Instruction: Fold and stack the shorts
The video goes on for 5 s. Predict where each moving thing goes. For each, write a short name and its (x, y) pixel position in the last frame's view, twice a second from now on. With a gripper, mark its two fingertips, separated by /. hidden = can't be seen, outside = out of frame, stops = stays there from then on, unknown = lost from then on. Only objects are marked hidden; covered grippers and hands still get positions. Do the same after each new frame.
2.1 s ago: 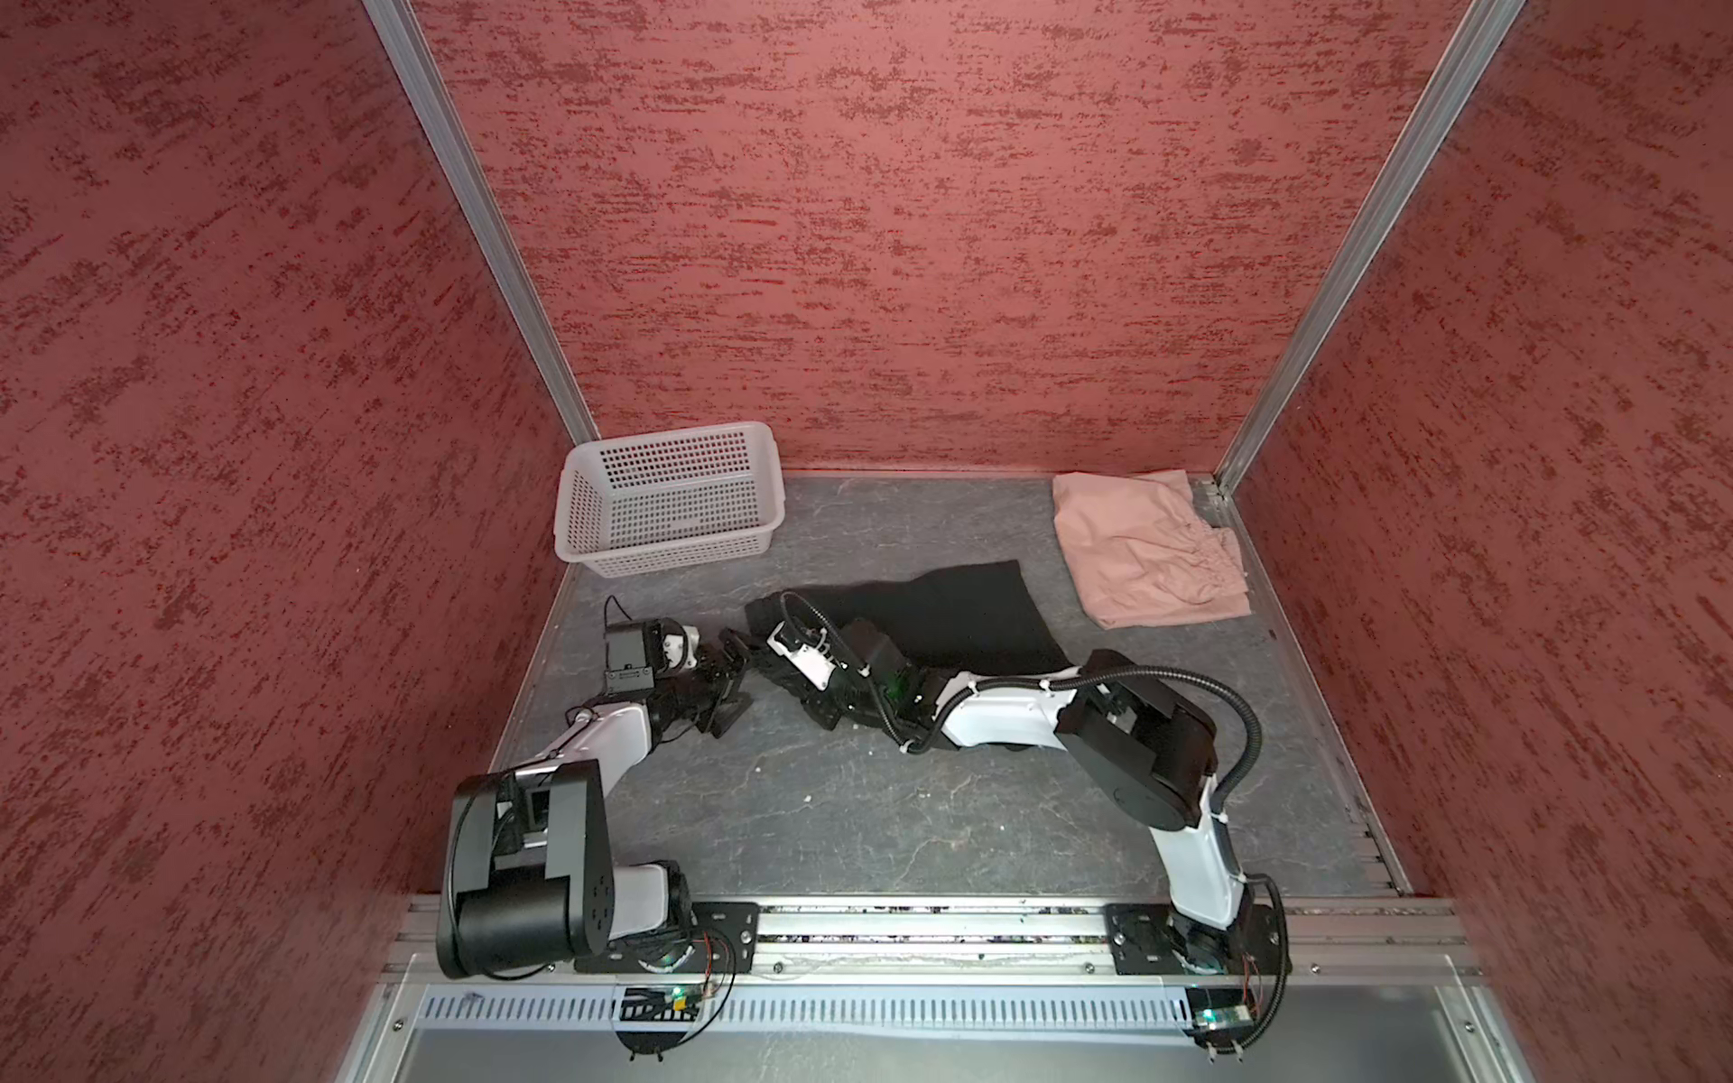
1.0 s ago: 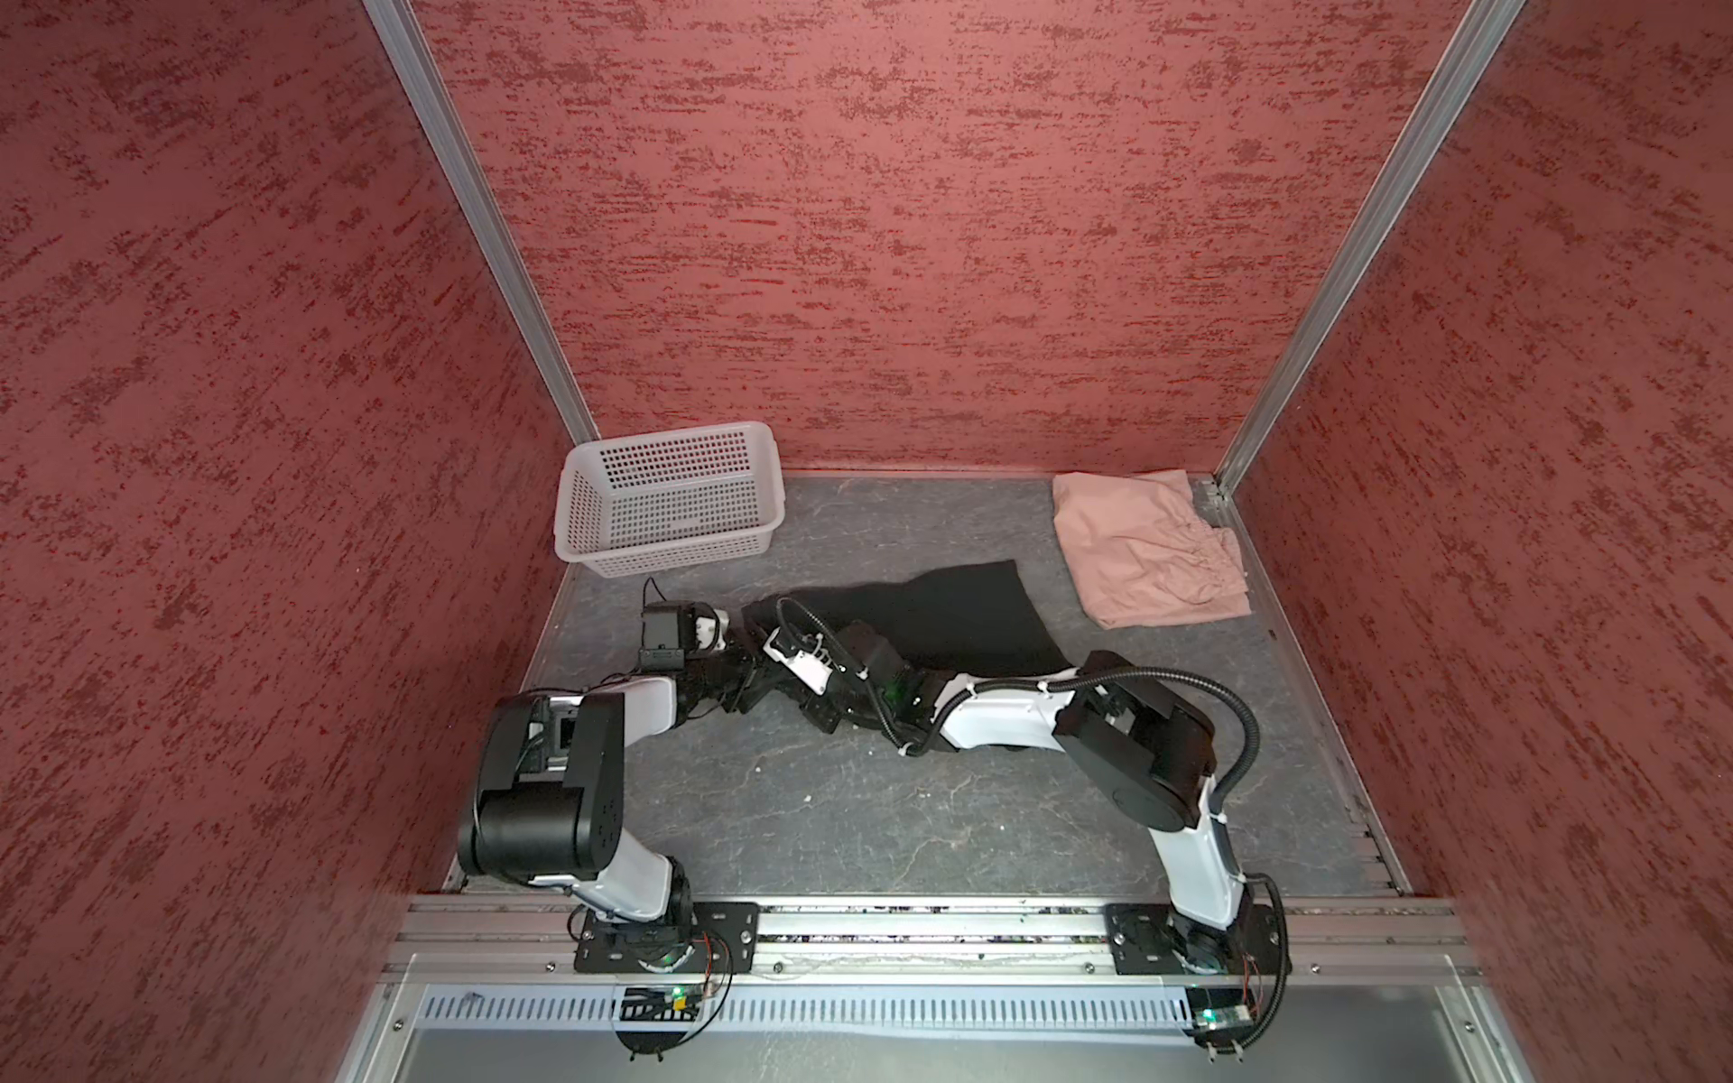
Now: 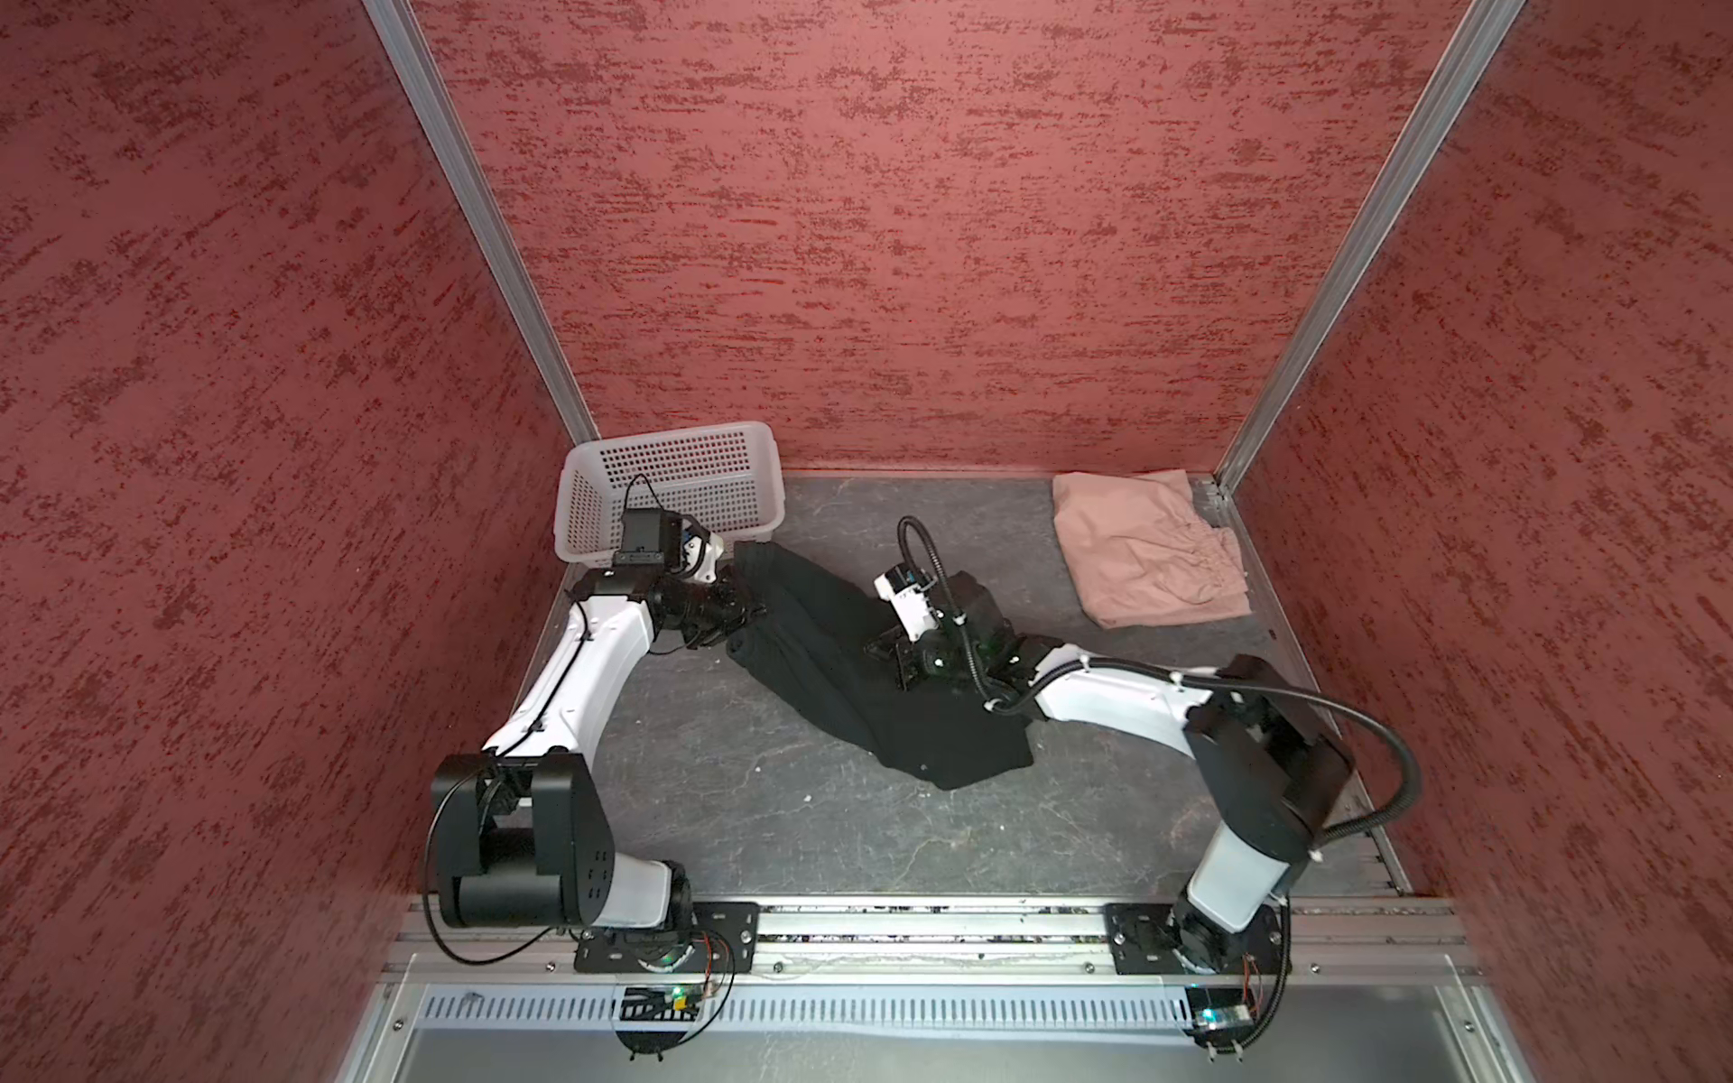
black shorts: (883, 663) (851, 662) (842, 668) (838, 675) (831, 677) (831, 677) (834, 677) (836, 683) (848, 698) (862, 704) (876, 707)
robot's left gripper: (761, 615)/(769, 609) (752, 596)/(762, 591) (742, 593)/(753, 590) (741, 595)/(752, 591) (741, 595)/(752, 591) (741, 593)/(752, 589) (740, 600)/(751, 597) (747, 600)/(759, 598) (785, 611)/(797, 610) (861, 645)/(873, 645) (880, 639)/(951, 635)
robot's right gripper: (865, 649)/(866, 648) (796, 685)/(797, 684) (825, 630)/(825, 630) (776, 717)/(777, 716) (824, 614)/(825, 614) (799, 600)/(800, 600) (812, 592)/(813, 592) (856, 601)/(878, 601) (939, 672)/(962, 673) (922, 658)/(943, 660) (958, 637)/(993, 641)

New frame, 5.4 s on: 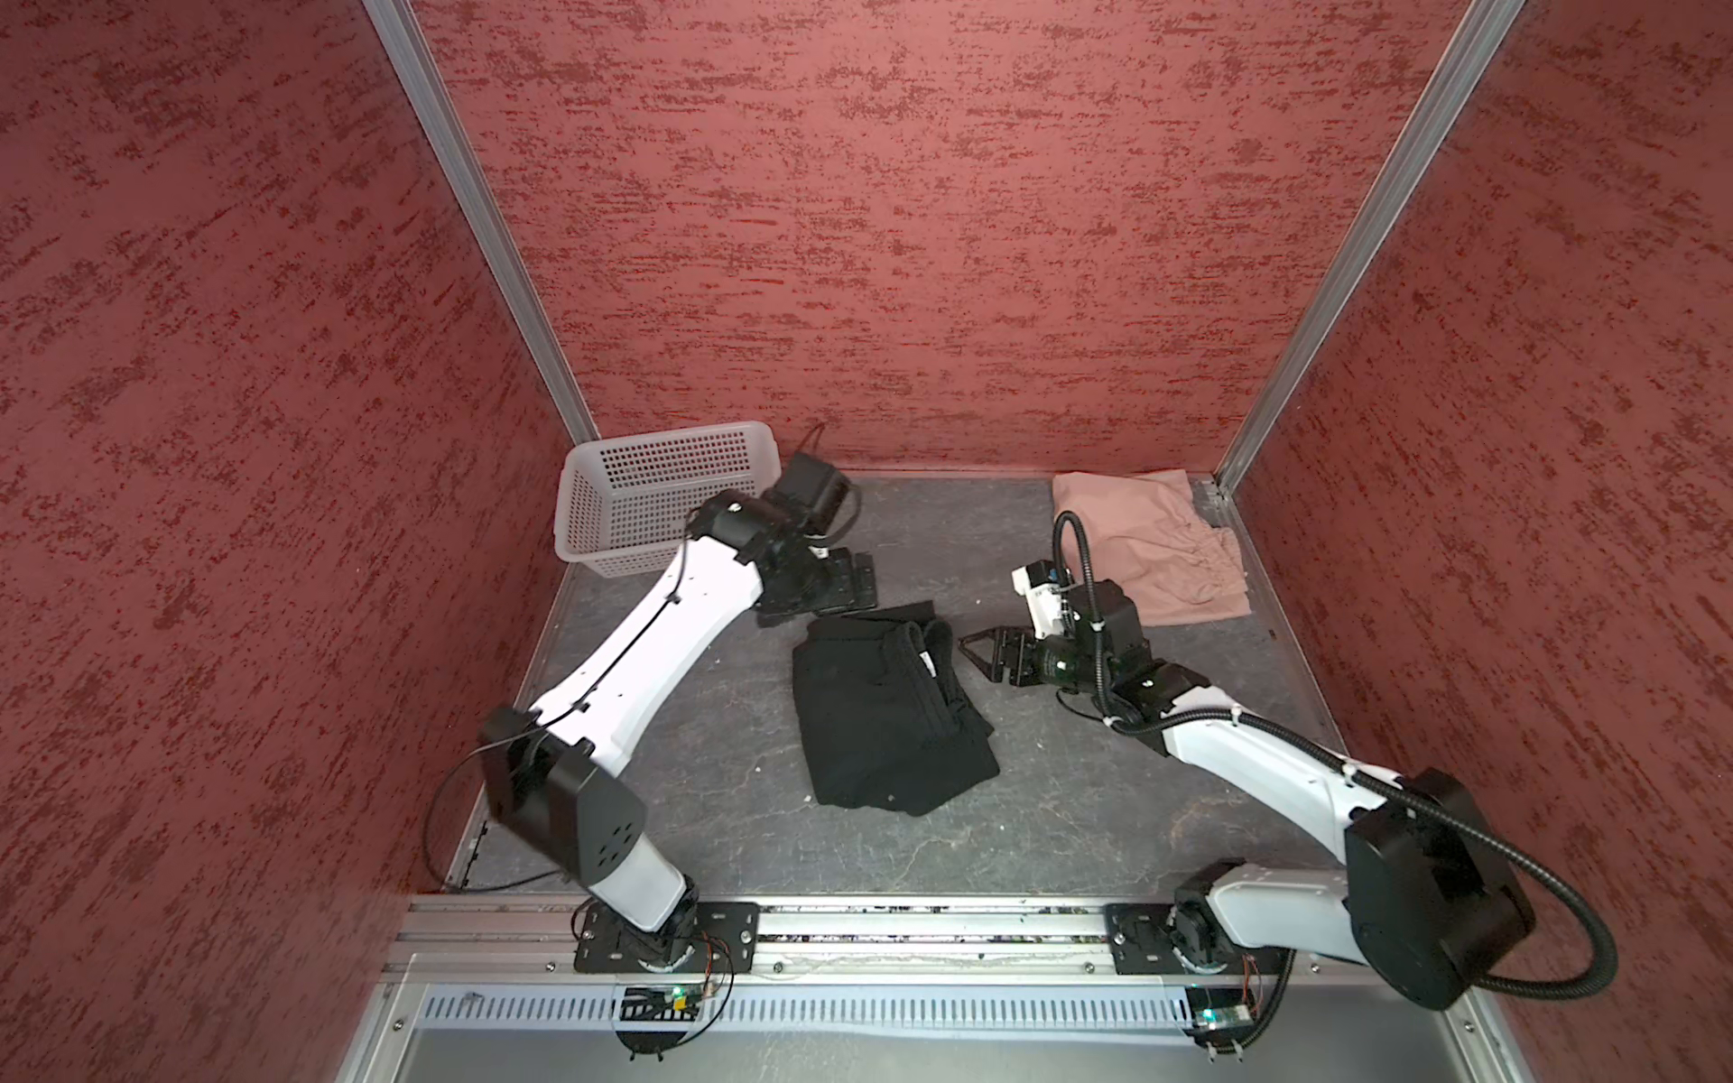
black shorts: (888, 709) (888, 709) (888, 709) (888, 709) (908, 712) (929, 715) (945, 717) stops
robot's left gripper: (798, 612)/(870, 599) (729, 664)/(794, 636) (727, 678)/(792, 651) (757, 675)/(819, 654) (805, 701)/(861, 681) (829, 707)/(886, 691) (844, 662)/(901, 650) (818, 676)/(877, 664) (811, 678)/(871, 667) (808, 697)/(867, 686) (807, 699)/(866, 687)
robot's right gripper: (956, 647)/(991, 644) (910, 690)/(951, 683) (902, 700)/(930, 695) (908, 685)/(914, 686) (927, 696)/(934, 698) (969, 707)/(982, 711) (974, 659)/(992, 661) (970, 675)/(977, 677) (974, 636)/(1015, 636) (990, 690)/(1039, 688) (968, 688)/(1011, 685)

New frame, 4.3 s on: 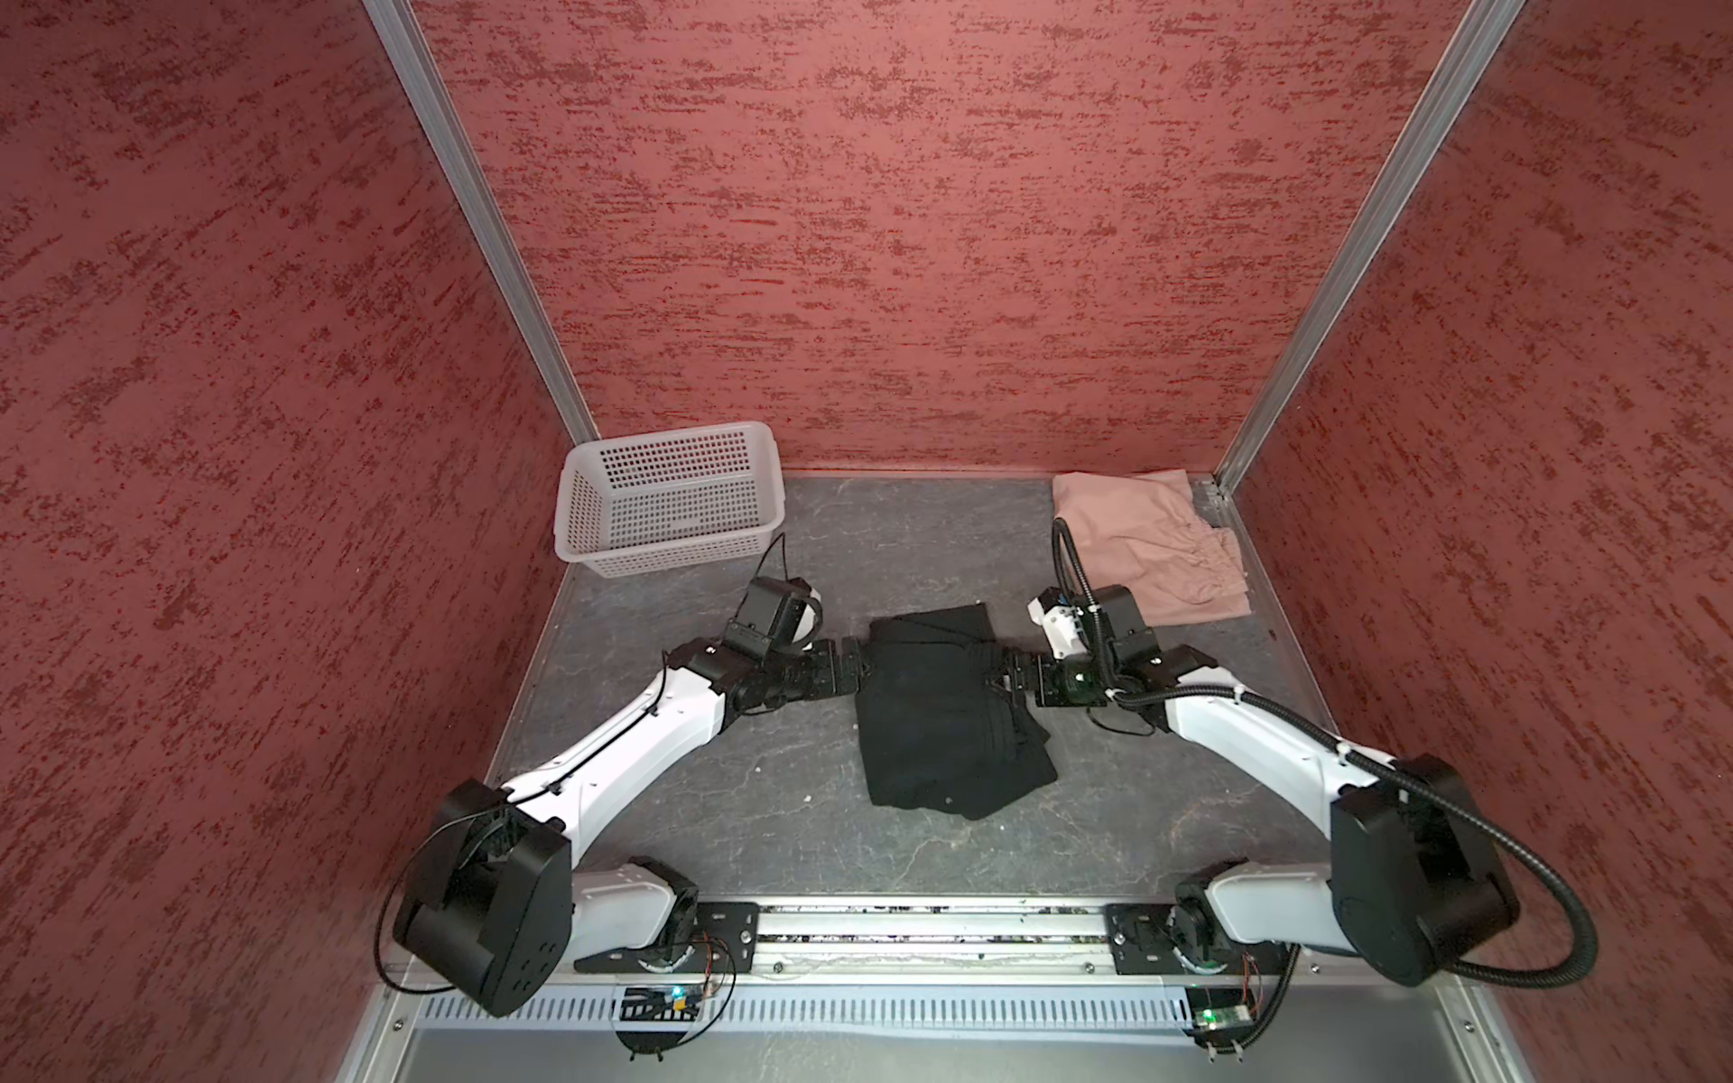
black shorts: (948, 715) (947, 715) (945, 715) (937, 709) (926, 674) (1000, 544) (1083, 484) (1111, 501) (1137, 495) (1149, 505) (1150, 524)
robot's left gripper: (812, 680)/(871, 669) (807, 699)/(866, 687) (804, 699)/(863, 687) (802, 703)/(861, 690) (790, 699)/(850, 686) (779, 699)/(839, 684) (768, 697)/(830, 682) stops
robot's right gripper: (987, 684)/(1038, 682) (978, 695)/(1025, 693) (965, 703)/(1004, 700) (959, 702)/(973, 703) (947, 639)/(954, 640) (1035, 514)/(1041, 518) (1112, 432)/(1116, 434) (1139, 471)/(1142, 475) (1174, 472)/(1176, 478) (1207, 488)/(1207, 494) (1189, 522)/(1189, 529)

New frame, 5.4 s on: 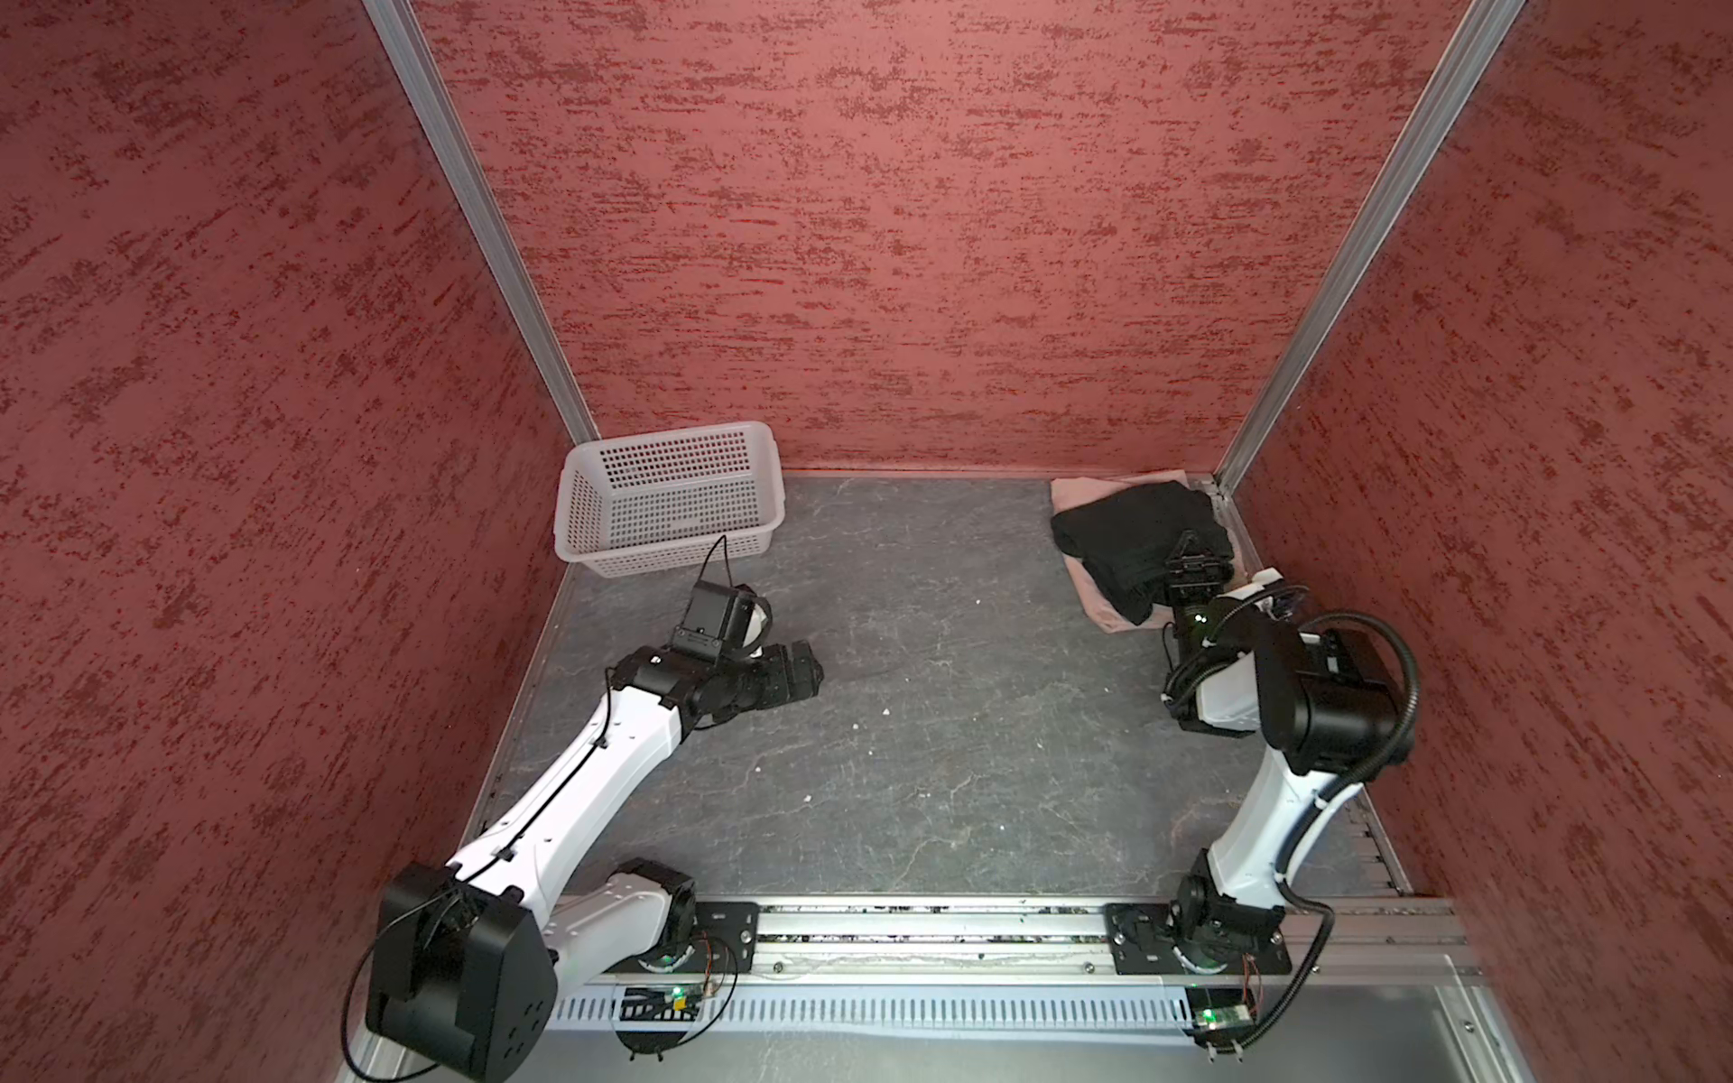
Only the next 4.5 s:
robot's left gripper: (758, 691)/(821, 674) (737, 662)/(801, 648) (726, 648)/(790, 634) (711, 657)/(776, 641) (708, 652)/(772, 635) (687, 631)/(753, 611) (636, 611)/(708, 594) (633, 634)/(700, 619) (659, 606)/(720, 600) (673, 600)/(734, 599)
robot's right gripper: (1195, 533)/(1199, 573) (1219, 524)/(1245, 565) (1134, 487)/(1134, 487) (1164, 526)/(1164, 527) (1163, 514)/(1163, 514) (1114, 512)/(1114, 513) (1165, 492)/(1209, 510) (1153, 631)/(1215, 649) (1126, 610)/(1187, 616) (1126, 608)/(1187, 614)

